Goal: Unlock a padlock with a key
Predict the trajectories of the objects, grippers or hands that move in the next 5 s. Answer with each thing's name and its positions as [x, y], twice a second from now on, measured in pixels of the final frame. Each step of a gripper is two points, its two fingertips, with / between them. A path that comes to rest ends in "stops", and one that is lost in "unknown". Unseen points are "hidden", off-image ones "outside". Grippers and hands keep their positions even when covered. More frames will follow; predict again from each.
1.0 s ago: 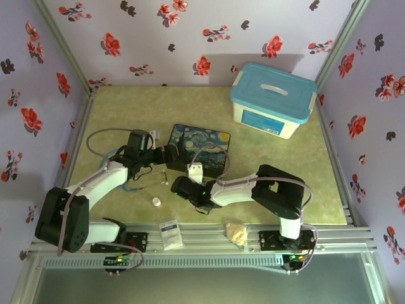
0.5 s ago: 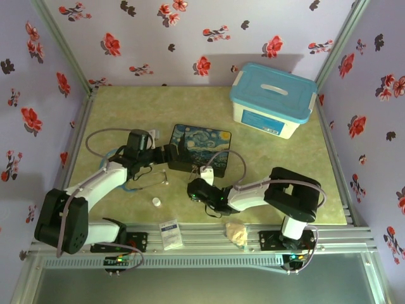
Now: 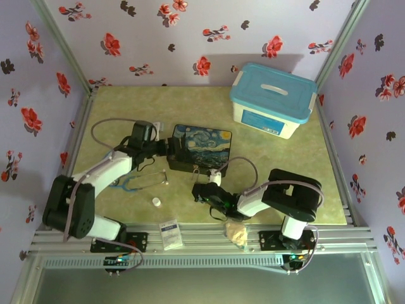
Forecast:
Starry Night tin box: [200, 150] [202, 148] [205, 146] [208, 146] [211, 145] [214, 144] stops
brass padlock with key: [195, 177] [196, 176] [199, 174] [202, 173] [207, 171] [213, 168] [218, 165] [225, 164] [229, 167] [237, 179] [242, 187]
robot's left gripper: [157, 144]/[174, 142] [165, 141]/[178, 141] [170, 140]/[179, 141] [171, 141]/[182, 141] [177, 139]/[184, 138] [179, 136]/[183, 136] [177, 135]/[182, 135] [176, 135]/[182, 135] [171, 123]/[185, 122] [177, 131]/[193, 131] [186, 143]/[202, 145]
robot's right gripper: [194, 186]/[196, 186] [193, 182]/[194, 183] [196, 178]/[197, 179] [199, 176]/[200, 177] [201, 175]/[202, 176] [209, 169]/[209, 170] [215, 165]/[215, 167] [219, 165]/[220, 166] [226, 164]/[227, 165] [234, 181]/[235, 182] [239, 192]/[241, 193]

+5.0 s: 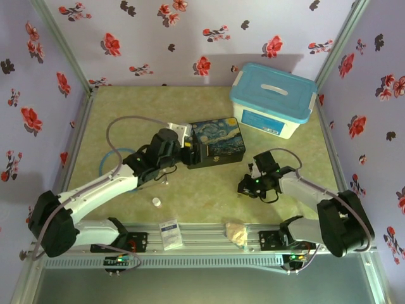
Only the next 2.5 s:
robot's left gripper: [186, 142]/[202, 144] [187, 150]/[203, 151] [173, 146]/[194, 146] [105, 149]/[128, 143] [97, 151]/[119, 144] [101, 146]/[123, 140]
robot's right gripper: [239, 191]/[240, 192] [242, 191]/[246, 193] [245, 176]/[260, 179] [273, 151]/[296, 156] [277, 148]/[299, 153] [276, 140]/[298, 146]

